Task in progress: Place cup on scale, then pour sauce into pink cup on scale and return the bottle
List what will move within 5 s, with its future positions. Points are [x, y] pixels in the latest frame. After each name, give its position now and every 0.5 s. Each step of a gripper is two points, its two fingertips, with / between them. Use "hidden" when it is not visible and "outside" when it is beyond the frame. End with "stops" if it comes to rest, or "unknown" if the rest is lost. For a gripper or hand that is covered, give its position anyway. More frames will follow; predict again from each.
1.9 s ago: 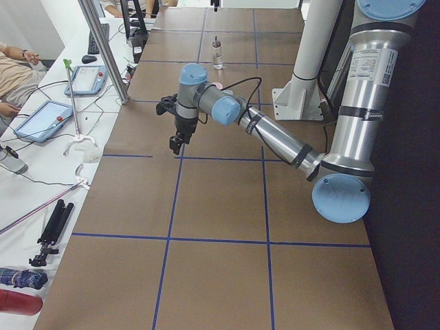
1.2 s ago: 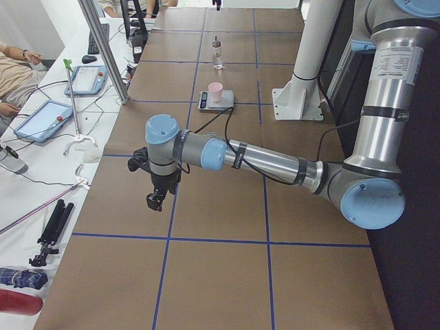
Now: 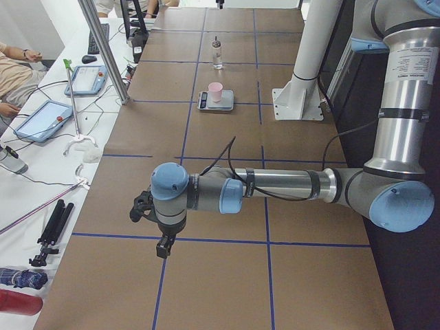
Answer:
robot's left gripper: [167, 251]/[179, 226] [169, 255]/[180, 229] [168, 243]/[178, 217] [169, 224]/[180, 201] [175, 223]/[186, 201] [188, 222]/[198, 199] [190, 224]/[200, 201] [191, 225]/[200, 202] [191, 225]/[200, 202] [189, 224]/[199, 201] [189, 229]/[199, 206]

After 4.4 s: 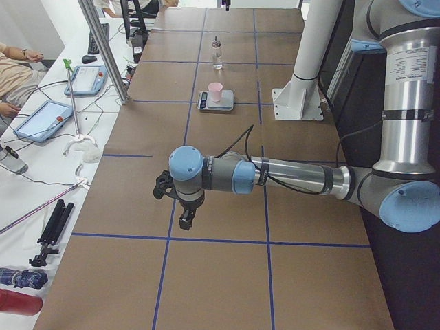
robot's left gripper: [190, 224]/[199, 201] [189, 228]/[199, 205] [190, 232]/[202, 210] [191, 233]/[203, 211] [191, 233]/[203, 211] [191, 233]/[203, 211] [191, 234]/[204, 211] [193, 238]/[204, 215] [193, 242]/[204, 217] stops

